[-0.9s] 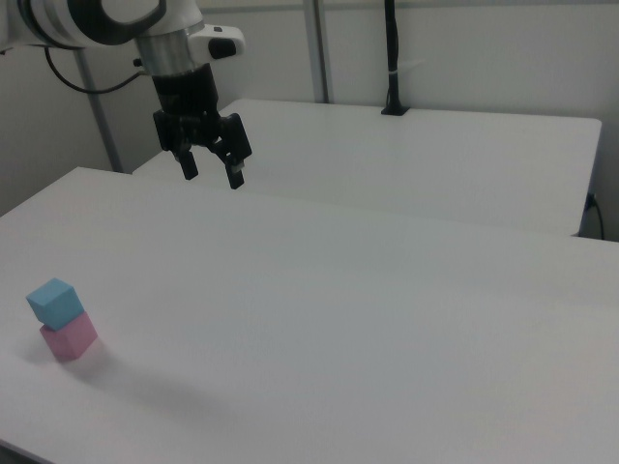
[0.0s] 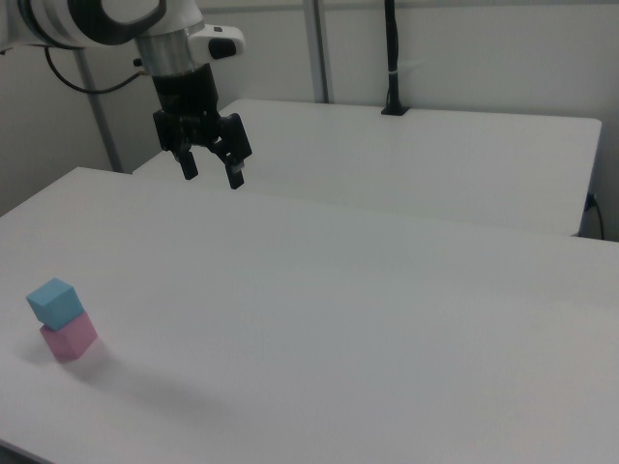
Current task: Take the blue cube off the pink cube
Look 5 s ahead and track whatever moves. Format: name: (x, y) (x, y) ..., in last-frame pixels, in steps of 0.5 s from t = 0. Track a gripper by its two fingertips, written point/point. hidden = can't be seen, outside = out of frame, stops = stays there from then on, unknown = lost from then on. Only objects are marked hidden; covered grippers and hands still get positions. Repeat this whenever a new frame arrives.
blue cube: (55, 304) (55, 304) (55, 304) (55, 304) (55, 304) (56, 303) (89, 299) (155, 295) (223, 321) (290, 348) (293, 349)
gripper: (238, 187)/(196, 179) (198, 191)/(150, 187) (108, 212)/(68, 210) (85, 265)/(49, 262) (69, 289)/(38, 282) (59, 305)/(35, 301) (71, 294)/(51, 291) (174, 295)/(148, 293) (268, 323)/(240, 318) (309, 351)/(278, 347) (322, 332)/(274, 323)

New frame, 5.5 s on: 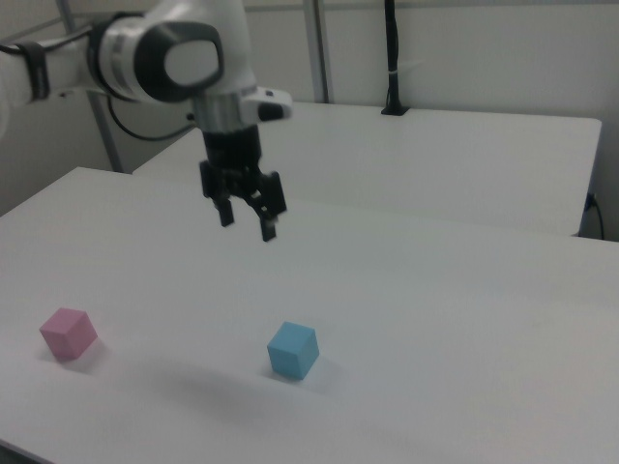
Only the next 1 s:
gripper: (269, 239)/(231, 227) (228, 188)/(187, 181) (239, 180)/(198, 173)

